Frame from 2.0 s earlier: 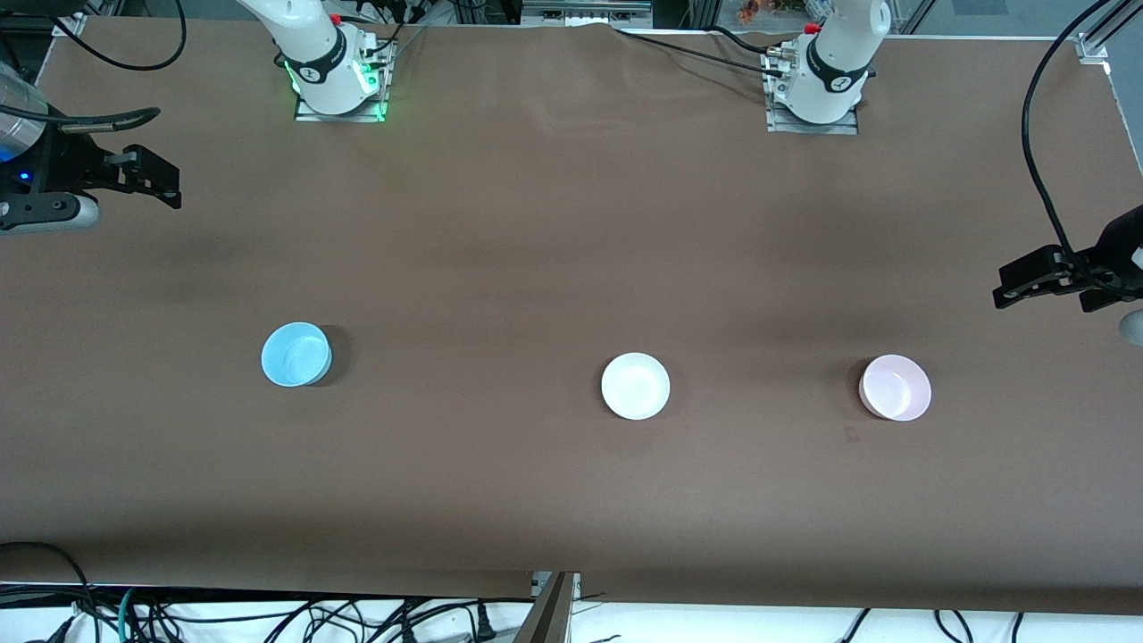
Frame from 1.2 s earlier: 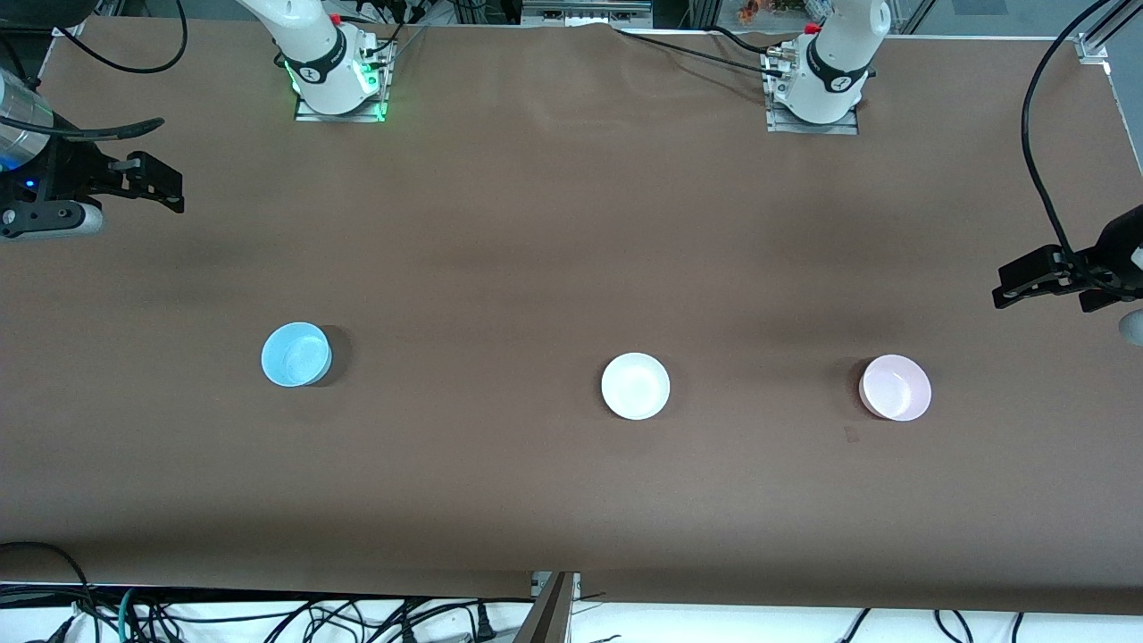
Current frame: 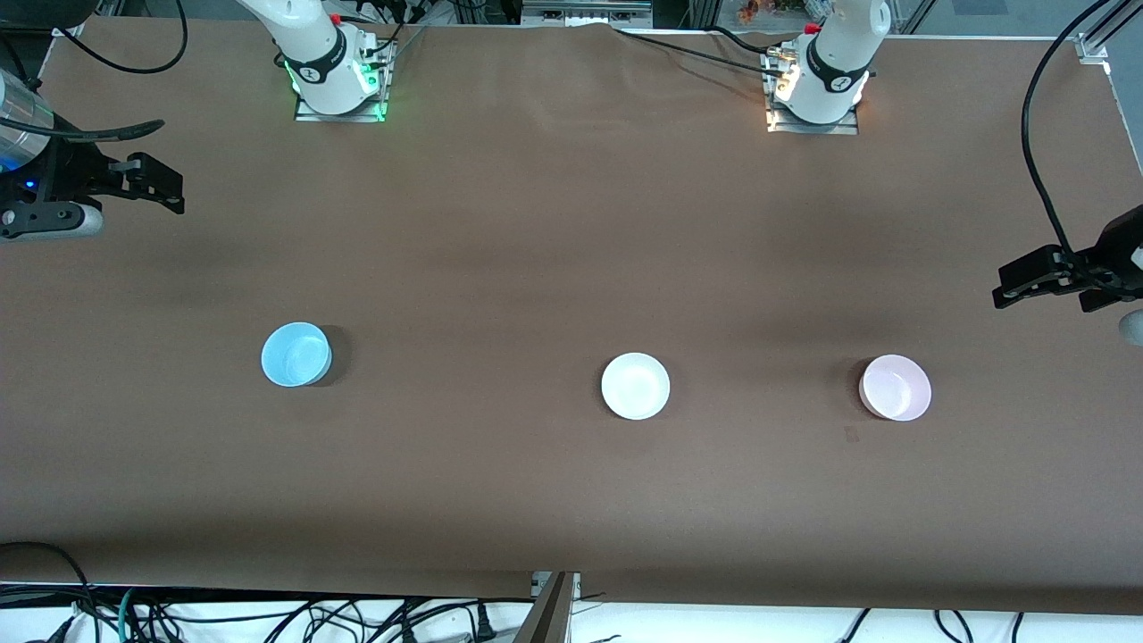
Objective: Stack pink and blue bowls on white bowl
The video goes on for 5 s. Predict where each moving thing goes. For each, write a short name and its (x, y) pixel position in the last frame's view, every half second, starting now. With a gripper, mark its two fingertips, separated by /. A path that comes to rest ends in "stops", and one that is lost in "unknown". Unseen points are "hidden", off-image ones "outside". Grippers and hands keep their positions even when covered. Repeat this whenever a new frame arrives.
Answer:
robot's right gripper: (102, 212)/(177, 207) (102, 212)/(177, 207) (101, 214)/(177, 209) (107, 224)/(182, 219) (119, 237)/(192, 231) stops

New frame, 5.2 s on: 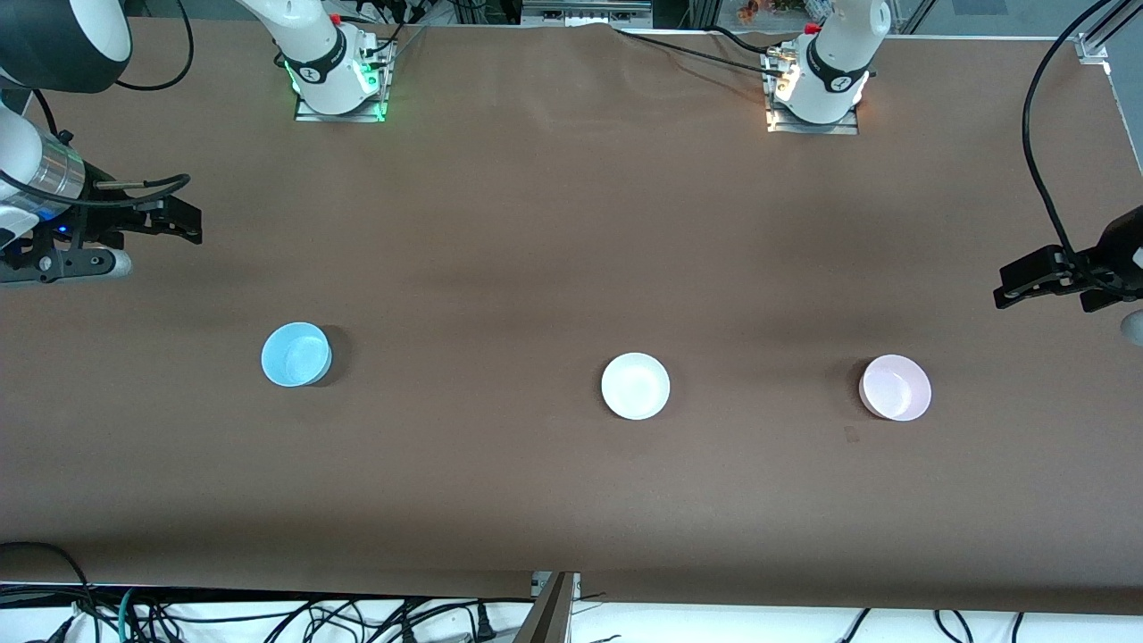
robot's right gripper: (124, 242)/(195, 237) (125, 245)/(196, 240) (109, 247)/(180, 245) (122, 266)/(189, 265) (133, 293)/(197, 293) (177, 327)/(233, 326) (208, 340)/(259, 340) (226, 352)/(273, 354) (235, 357)/(281, 359) stops

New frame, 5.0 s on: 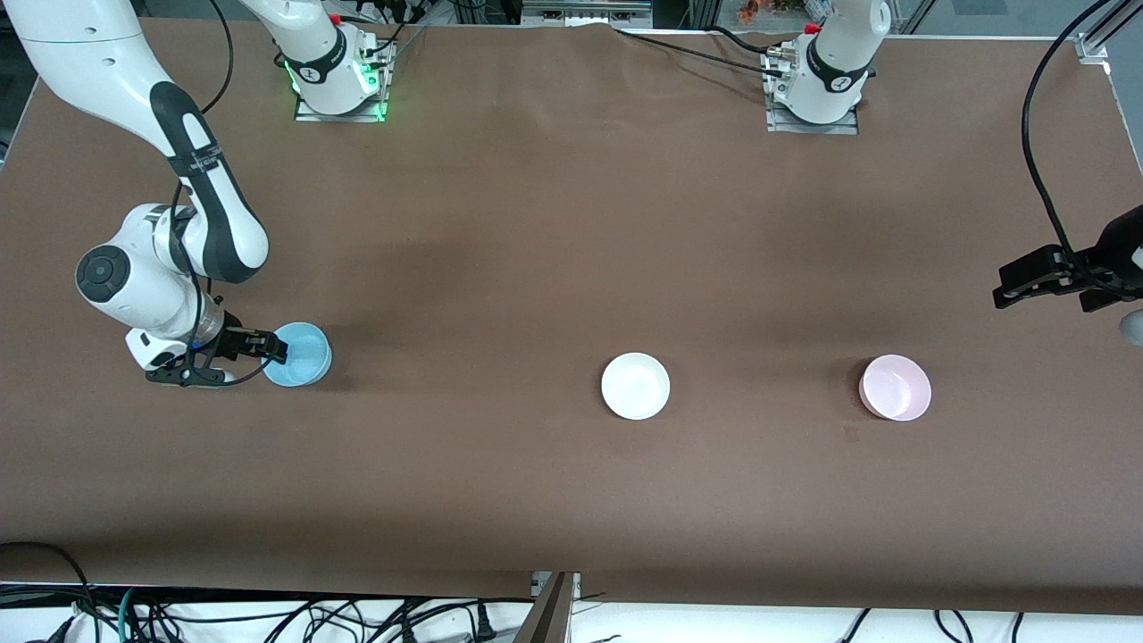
robot's left gripper: (999, 300)/(1079, 302) (999, 300)/(1079, 302) (1000, 300)/(1080, 302) (999, 300)/(1079, 302) (999, 300)/(1080, 302) (999, 300)/(1079, 302) (1001, 301)/(1081, 303) (1002, 307)/(1080, 308) (973, 397)/(1037, 395) (958, 432)/(1008, 426) (911, 402)/(957, 399)
robot's right gripper: (235, 356)/(280, 359) (235, 357)/(280, 360) (235, 356)/(281, 360) (243, 355)/(285, 361) (249, 350)/(288, 356) (253, 350)/(289, 355) (262, 353)/(287, 356) (266, 354)/(286, 356) (278, 353)/(279, 353) (279, 351)/(280, 351) (262, 347)/(263, 347)

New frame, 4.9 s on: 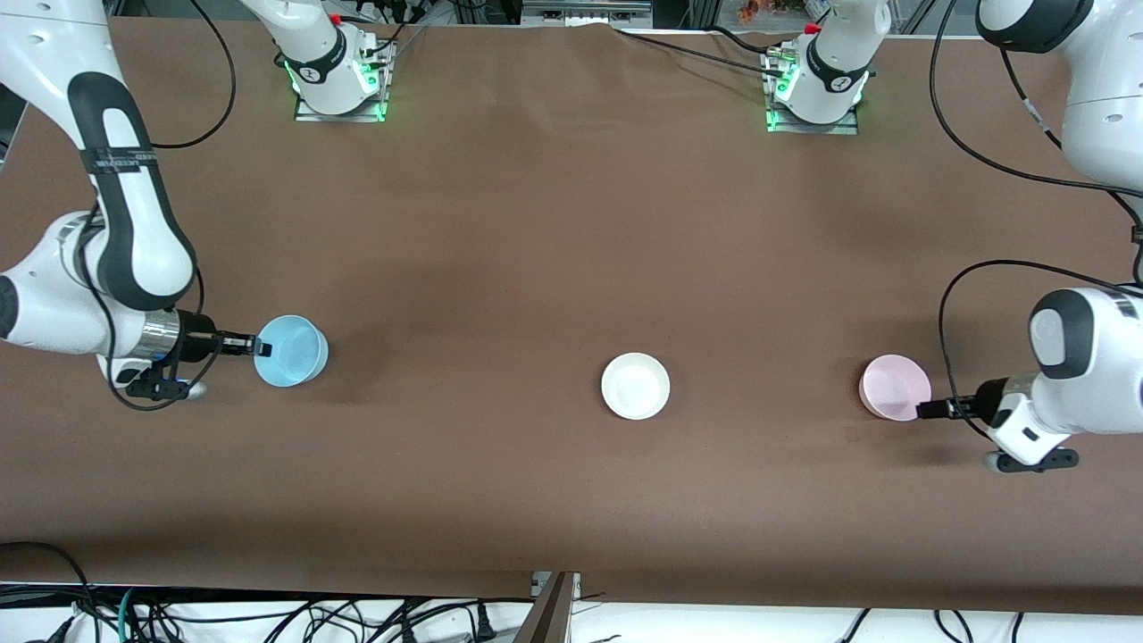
blue bowl: (291, 350) (273, 339) (255, 328) (268, 324) (313, 328) (335, 335) (359, 344) (380, 349) (406, 354) (432, 359) (456, 365)
pink bowl: (895, 388) (895, 388) (895, 388) (900, 389) (869, 402) (786, 412) (678, 396) (631, 381) stops
robot's left gripper: (921, 411)/(968, 407) (898, 387)/(944, 386) (917, 387)/(948, 387) (925, 387)/(928, 387) (901, 405)/(903, 404) (809, 406)/(811, 405) (688, 383)/(690, 382) (651, 370)/(652, 369) stops
robot's right gripper: (266, 350)/(267, 350) (234, 333)/(235, 333) (224, 332)/(225, 332) (234, 330)/(235, 330) (281, 331)/(282, 331) (304, 335)/(306, 335) (332, 344)/(333, 344) (348, 349)/(349, 349) (374, 354)/(375, 354) (402, 355)/(403, 356) (427, 358)/(428, 358)

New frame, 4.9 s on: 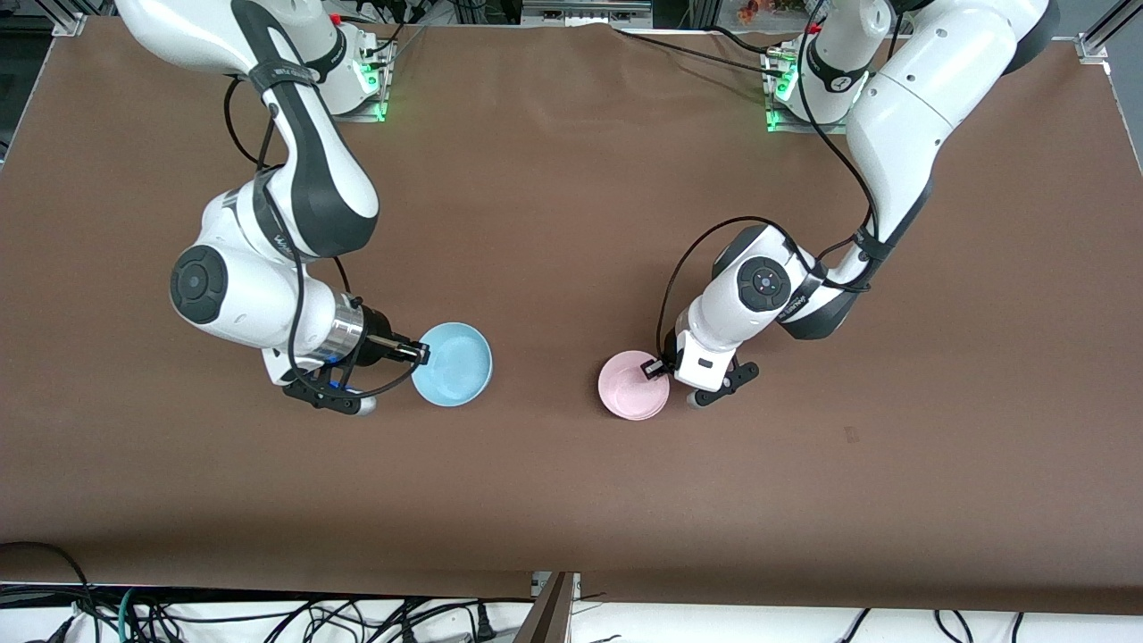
blue bowl: (452, 364) (471, 368) (525, 373) (569, 373) (614, 372) (634, 378) (638, 384) stops
robot's left gripper: (653, 374)/(657, 371) (650, 383)/(668, 373) (665, 393)/(681, 384) (807, 394)/(828, 383) (1030, 372)/(1053, 365) (1053, 369)/(1087, 364) (966, 342)/(1032, 341) (970, 341)/(1046, 327) (953, 338)/(1029, 324) (1013, 273)/(1093, 257) (1007, 229)/(1080, 217)
robot's right gripper: (422, 357)/(424, 357) (442, 360)/(443, 360) (495, 362)/(496, 362) (555, 364)/(556, 364) (598, 358)/(599, 359) (606, 372)/(607, 372) (608, 368)/(616, 369) (570, 368)/(613, 377) (474, 366)/(528, 365) (298, 337)/(363, 322) (169, 261)/(241, 250)

